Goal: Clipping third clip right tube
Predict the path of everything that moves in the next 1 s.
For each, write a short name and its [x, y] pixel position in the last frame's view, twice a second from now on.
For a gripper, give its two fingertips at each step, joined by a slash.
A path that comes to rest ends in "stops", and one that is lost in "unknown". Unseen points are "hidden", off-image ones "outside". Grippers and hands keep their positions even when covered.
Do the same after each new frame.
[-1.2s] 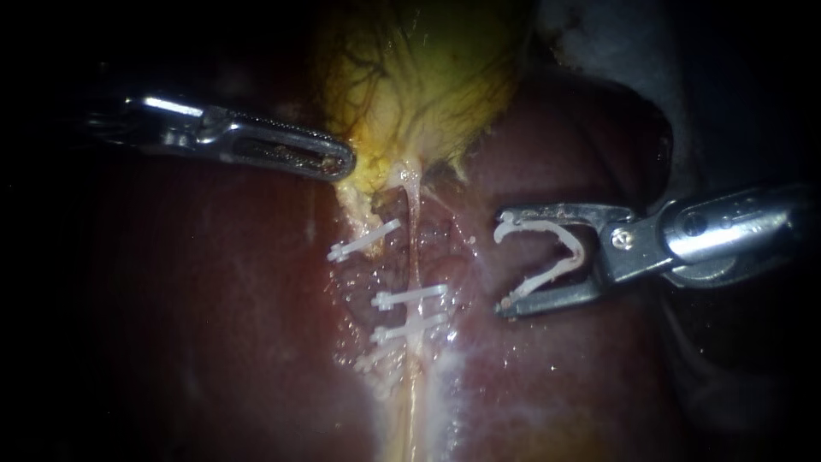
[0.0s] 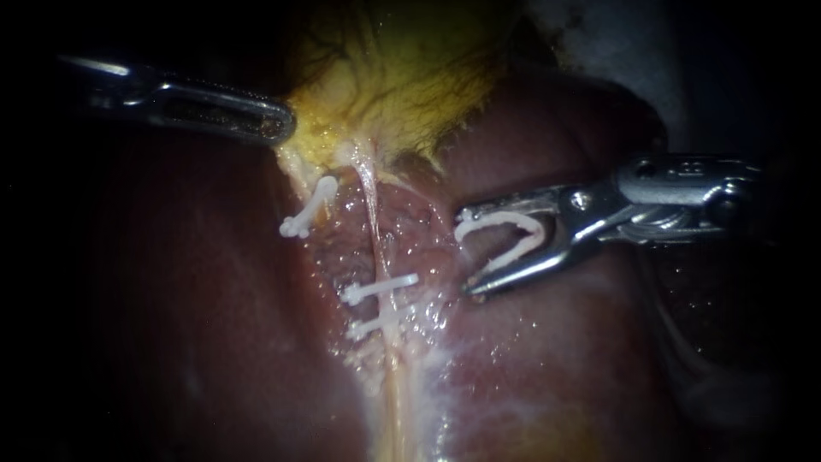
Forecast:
white surgical clip: [500, 244] [445, 231] [403, 237]
right gripper: [460, 214]/[470, 294] [410, 209]/[408, 267] [368, 223]/[370, 264]

